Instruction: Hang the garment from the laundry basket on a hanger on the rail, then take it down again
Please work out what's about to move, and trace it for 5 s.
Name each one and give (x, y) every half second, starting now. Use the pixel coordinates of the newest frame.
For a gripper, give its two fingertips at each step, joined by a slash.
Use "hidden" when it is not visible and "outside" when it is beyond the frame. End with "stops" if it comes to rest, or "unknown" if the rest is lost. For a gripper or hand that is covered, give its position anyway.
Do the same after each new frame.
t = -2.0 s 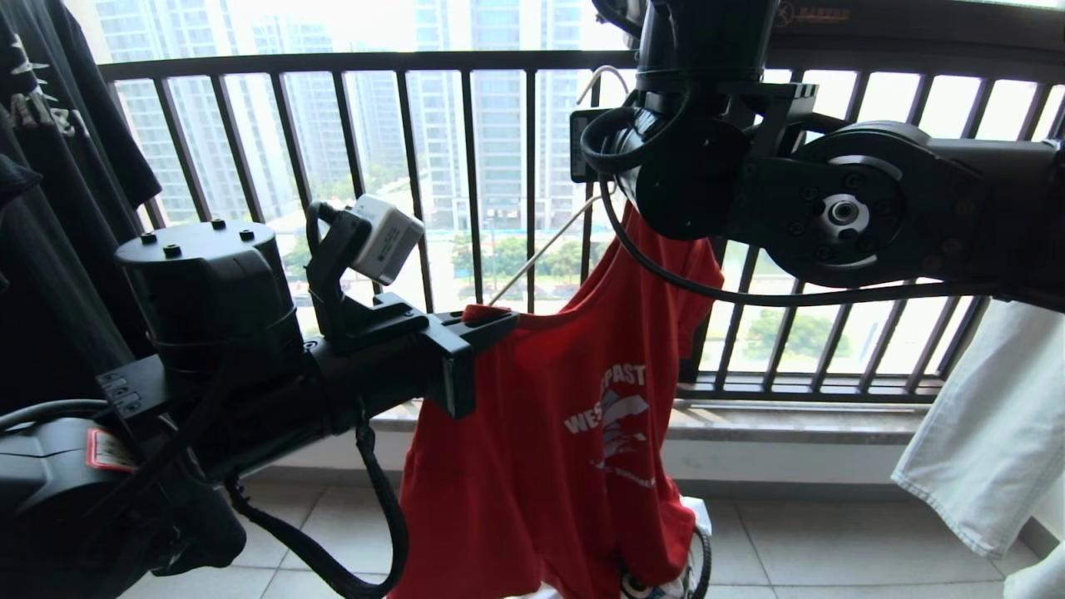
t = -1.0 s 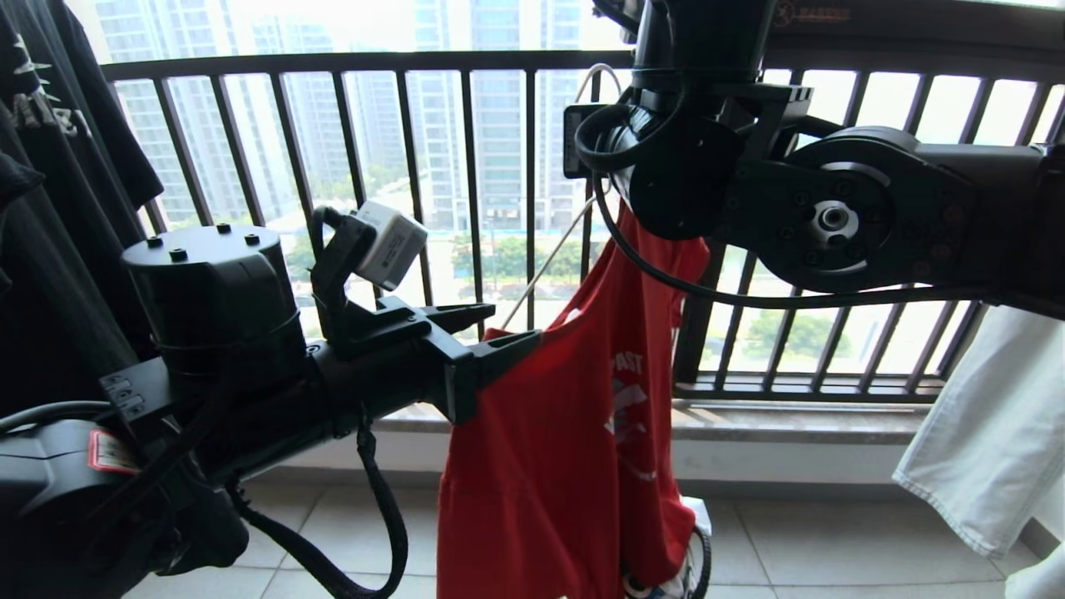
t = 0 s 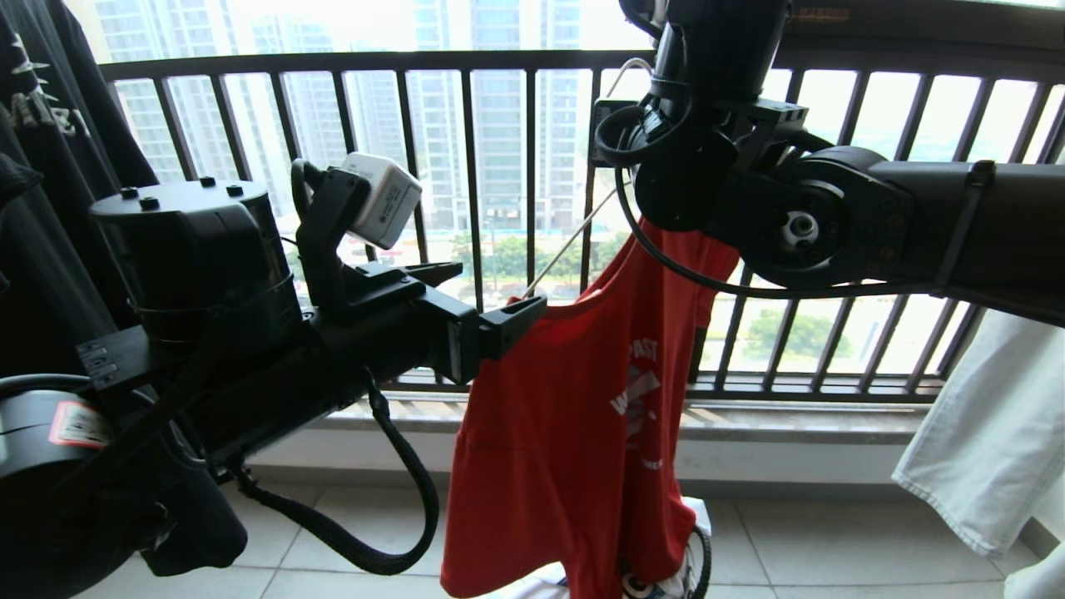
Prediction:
red printed T-shirt: (586, 419) (582, 411) (576, 416) (576, 415) (575, 414) (573, 413) (572, 412) (572, 408) (564, 397) (563, 388) (573, 371)
white wire hanger: (629, 213) (628, 214) (609, 223) (609, 216) (608, 209) (604, 201) (601, 195) (598, 191) (592, 177) (591, 170) (590, 157)
robot's left gripper: (460, 261)/(547, 293) (464, 236)/(505, 247) (480, 242)/(502, 249) (480, 195)/(542, 212) (500, 221)/(569, 248) (523, 214)/(596, 239) (549, 208)/(610, 225) (576, 214)/(581, 215) (573, 200)/(578, 201) (569, 194)/(575, 195) (566, 175)/(572, 176)
robot's right gripper: (646, 121)/(650, 121) (673, 123)/(677, 123) (641, 131)/(645, 131) (633, 131)/(637, 131) (628, 113)/(632, 113) (621, 104)/(625, 104) (625, 97)/(629, 97) (626, 97)/(631, 97) (629, 92)/(633, 93) (602, 88)/(667, 91) (604, 112)/(700, 113)

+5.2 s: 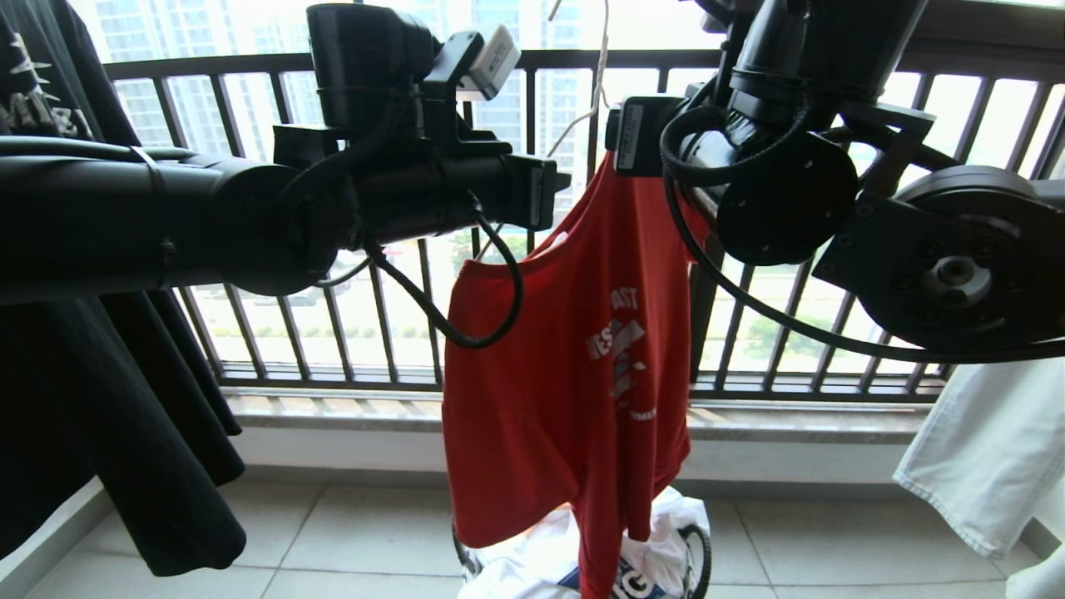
red printed T-shirt: (579, 363) (561, 353) (558, 362) (545, 366) (544, 362) (545, 356) (546, 351) (541, 341) (542, 332) (552, 326) (557, 341)
white wire hanger: (589, 150) (585, 147) (580, 151) (573, 154) (568, 149) (567, 143) (566, 136) (562, 130) (559, 127) (559, 130) (561, 160)
robot's left gripper: (565, 169)/(570, 170) (562, 173)/(568, 174) (556, 177)/(562, 178) (550, 181)/(555, 182) (544, 177)/(549, 178) (542, 167)/(548, 168) (541, 162)/(547, 163) (535, 152)/(541, 153) (533, 155)/(539, 155) (532, 158)/(538, 159) (530, 191)/(536, 191)
robot's right gripper: (613, 120)/(718, 120) (666, 166)/(723, 164) (665, 163)/(667, 163) (604, 169)/(657, 162) (567, 168)/(652, 156) (571, 175)/(664, 161) (578, 183)/(675, 168) (583, 187)/(682, 171) (599, 153)/(700, 140) (633, 120)/(677, 113) (664, 102)/(666, 102)

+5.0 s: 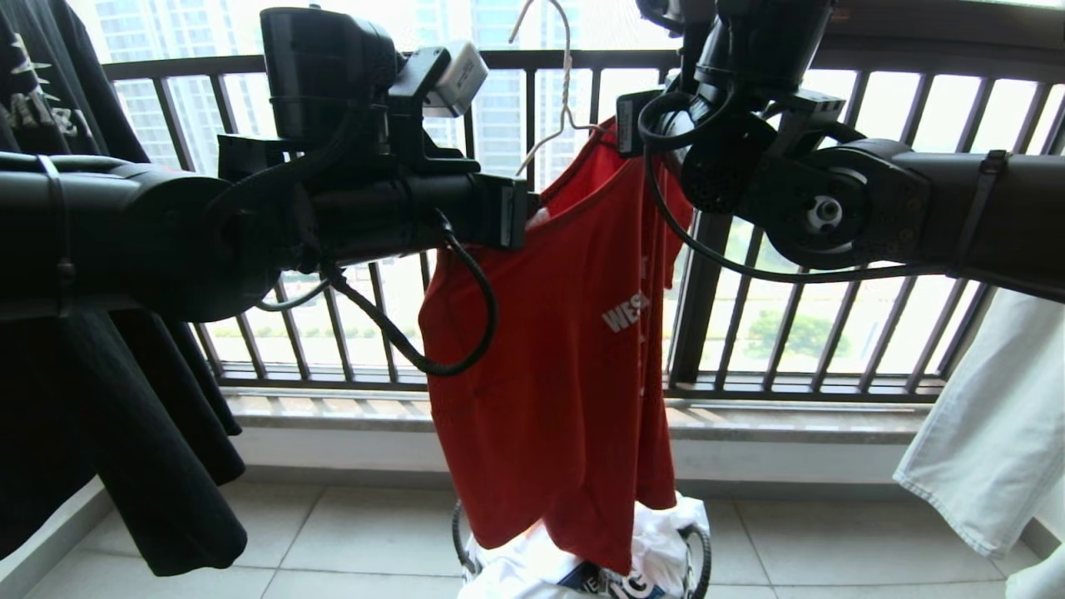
red printed T-shirt: (557, 341) (559, 343) (557, 341) (554, 338) (549, 342) (539, 356) (528, 369) (511, 396) (477, 433) (458, 461) (449, 486)
white wire hanger: (561, 160) (569, 182) (564, 165) (560, 156) (558, 154) (560, 151) (554, 160) (541, 186) (532, 222) (523, 237) (503, 248)
robot's left gripper: (530, 191)/(536, 191) (537, 214)/(542, 216) (537, 189)/(543, 189) (530, 190)/(536, 191) (530, 188)/(535, 188) (531, 177)/(537, 178) (531, 173)/(537, 173) (512, 210)/(518, 211) (500, 247)/(505, 248) (495, 255)/(500, 257) (468, 283)/(472, 285)
robot's right gripper: (664, 102)/(666, 102) (674, 98)/(676, 97) (679, 103)/(681, 102) (684, 103)/(686, 103) (672, 112)/(696, 108) (633, 154)/(706, 139) (608, 173)/(702, 151) (656, 212)/(705, 200) (738, 228)/(740, 228) (724, 207)/(725, 206) (698, 243)/(706, 205)

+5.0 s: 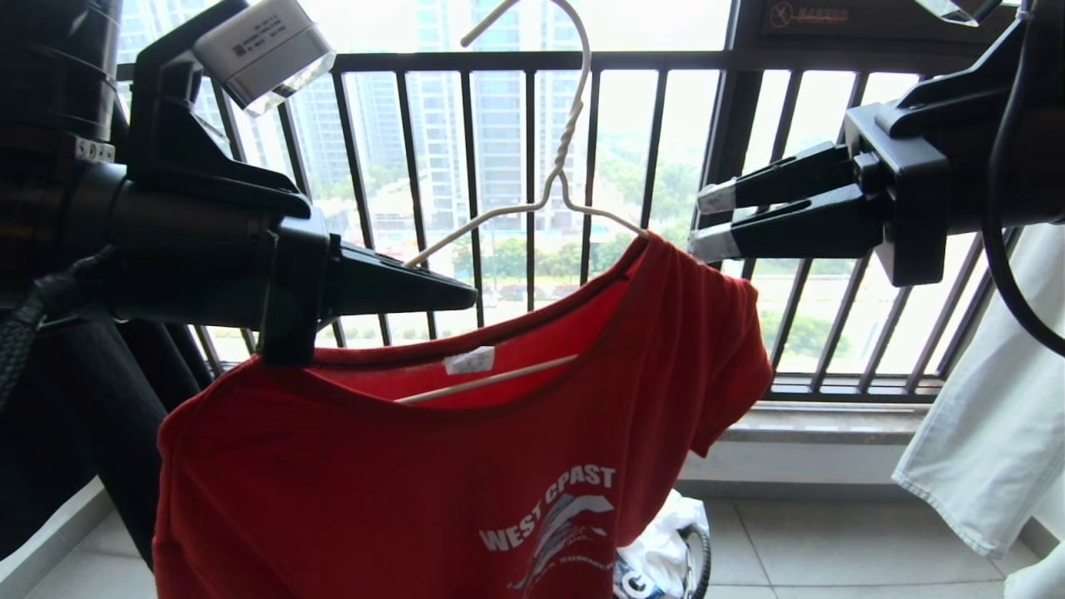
red printed T-shirt: (449, 486) (446, 512) (452, 498) (449, 498) (463, 505) (498, 511) (529, 499) (571, 475) (612, 451) (678, 446) (760, 454)
white wire hanger: (503, 248) (496, 276) (496, 254) (490, 244) (495, 247) (517, 255) (545, 242) (585, 219) (625, 196) (685, 196) (759, 213)
robot's left gripper: (468, 283)/(472, 285) (453, 320)/(456, 325) (452, 291)/(455, 295) (442, 282)/(445, 286) (441, 264)/(444, 269) (447, 258)/(453, 265) (433, 238)/(466, 276) (315, 120)/(346, 138) (191, 155)/(212, 153) (192, 190)/(195, 190) (189, 187)/(192, 187)
robot's right gripper: (698, 243)/(706, 205) (662, 285)/(658, 212) (624, 333)/(620, 243) (619, 316)/(619, 253) (622, 285)/(622, 278) (629, 282)/(629, 275) (637, 275)/(637, 270) (658, 276)/(658, 271) (668, 262)/(670, 258) (735, 241)/(739, 240) (809, 264)/(815, 262)

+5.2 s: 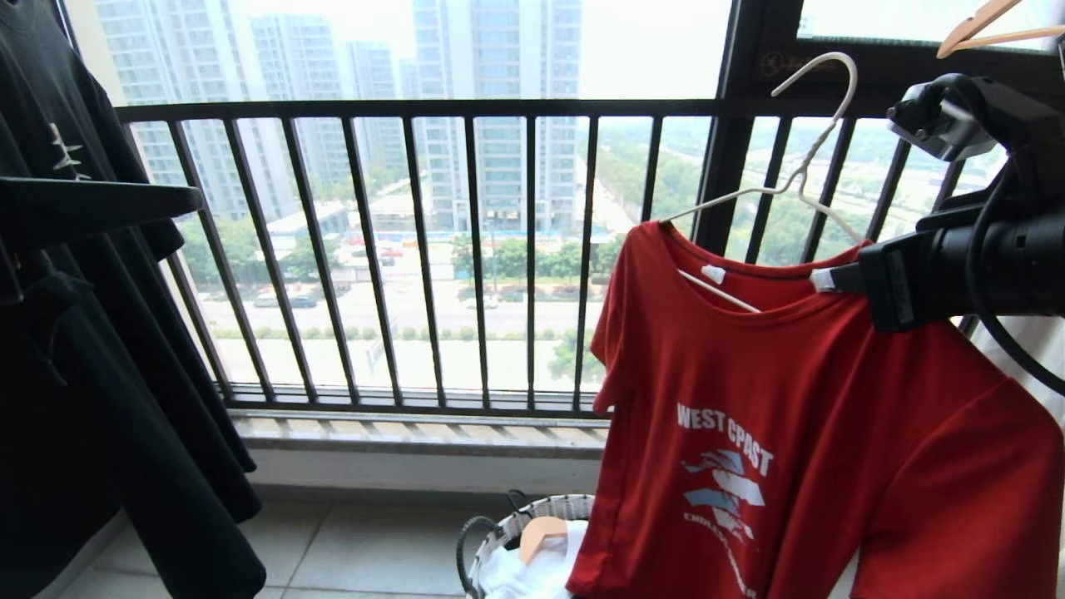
red printed T-shirt: (792, 458) (816, 467) (828, 476) (835, 485) (825, 483) (784, 447) (732, 401) (710, 388) (697, 368) (682, 348) (684, 353)
white wire hanger: (789, 220) (827, 237) (848, 249) (862, 263) (847, 268) (803, 229) (752, 176) (724, 162) (707, 140) (694, 122) (693, 135)
robot's left gripper: (198, 194)/(201, 194) (241, 221)/(243, 221) (246, 227)/(249, 227) (248, 228)/(251, 228) (258, 234)/(260, 234) (262, 235)/(264, 235) (260, 233)/(263, 233) (252, 228)/(255, 228) (249, 226)/(252, 226) (244, 224)/(246, 224) (240, 223)/(243, 223)
robot's right gripper: (820, 283)/(827, 281) (858, 309)/(864, 307) (887, 329)/(893, 327) (892, 340)/(899, 338) (894, 347)/(900, 345) (829, 312)/(835, 309) (763, 247)/(770, 244) (753, 238)/(760, 235) (737, 213)/(744, 209) (722, 193)/(729, 190) (718, 203)/(724, 200)

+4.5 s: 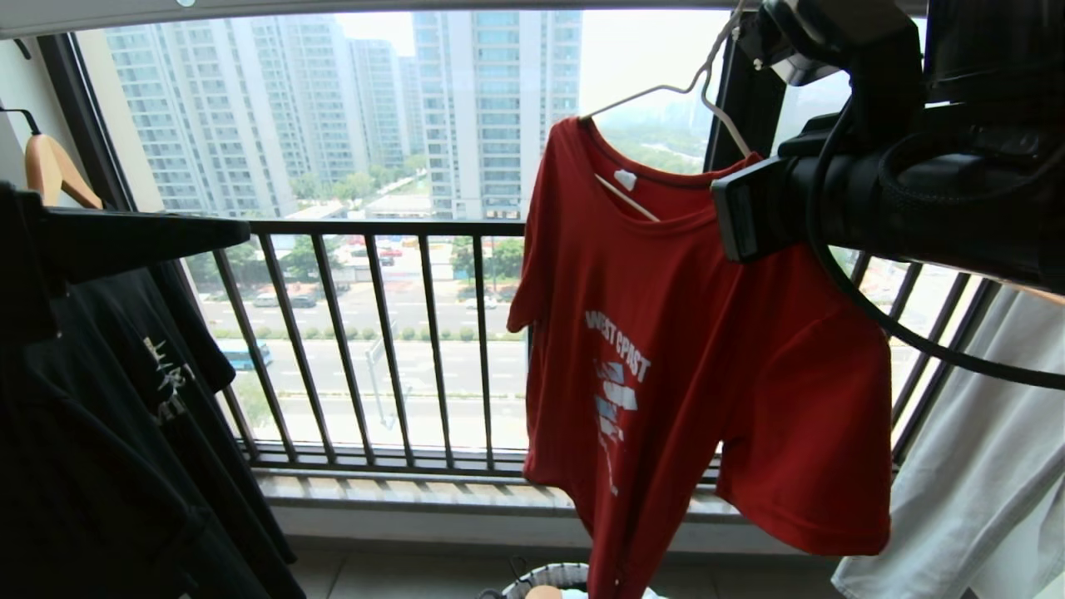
red printed T-shirt: (682, 348) (685, 353) (682, 356) (714, 392) (693, 385) (673, 378) (676, 379) (691, 383) (704, 387) (716, 391) (723, 391)
white wire hanger: (694, 121) (694, 134) (677, 147) (689, 165) (682, 163) (676, 162) (677, 162) (683, 163) (687, 164) stops
robot's left gripper: (244, 224)/(246, 224) (240, 223)/(243, 223) (238, 221)/(240, 221) (239, 221)/(242, 221) (243, 223)/(245, 223) (252, 228)/(254, 228) (287, 249)/(290, 249) (308, 265)/(310, 266) (314, 267)/(317, 267) (321, 270)/(324, 271) (383, 283)/(386, 284)
robot's right gripper: (723, 193)/(730, 190) (719, 202)/(726, 199) (698, 207)/(710, 202) (694, 227)/(765, 194) (746, 214)/(857, 168) (842, 190)/(892, 171) (844, 132)/(846, 131) (743, 137)/(806, 110) (658, 149)/(736, 113) (659, 173)/(706, 148) (683, 155)/(687, 153)

